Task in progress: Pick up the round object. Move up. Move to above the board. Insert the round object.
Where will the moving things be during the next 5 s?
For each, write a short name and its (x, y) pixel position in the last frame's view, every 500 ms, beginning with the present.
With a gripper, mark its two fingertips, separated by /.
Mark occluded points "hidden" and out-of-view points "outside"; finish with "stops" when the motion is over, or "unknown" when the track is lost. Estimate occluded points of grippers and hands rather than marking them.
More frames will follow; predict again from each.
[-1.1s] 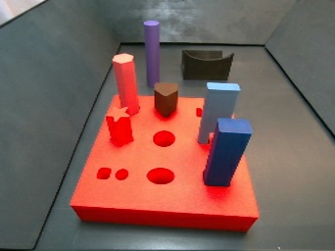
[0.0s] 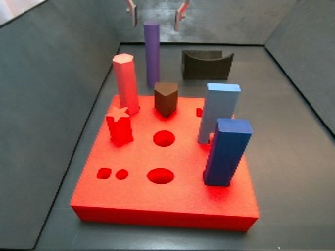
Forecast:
purple cylinder: (152, 54) (152, 54) (148, 54) (148, 54) (147, 47) (147, 34) (147, 22) (147, 10) (147, 5) (152, 9) (163, 16)
gripper: (175, 31)/(139, 28) (171, 38)/(134, 35) (158, 38)/(142, 36) (156, 37)/(140, 36) (157, 36)/(140, 35) (157, 8)/(139, 8) outside outside outside outside outside

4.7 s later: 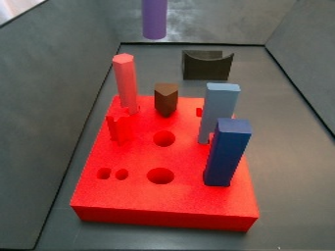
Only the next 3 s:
purple cylinder: (154, 10) (168, 19) (177, 46) (175, 73) (172, 89) (168, 97) (166, 102)
gripper: outside outside (201, 2)/outside (196, 45)/(164, 43) (191, 63)/(160, 61) (185, 69)/(155, 66) (184, 84)/(155, 82)

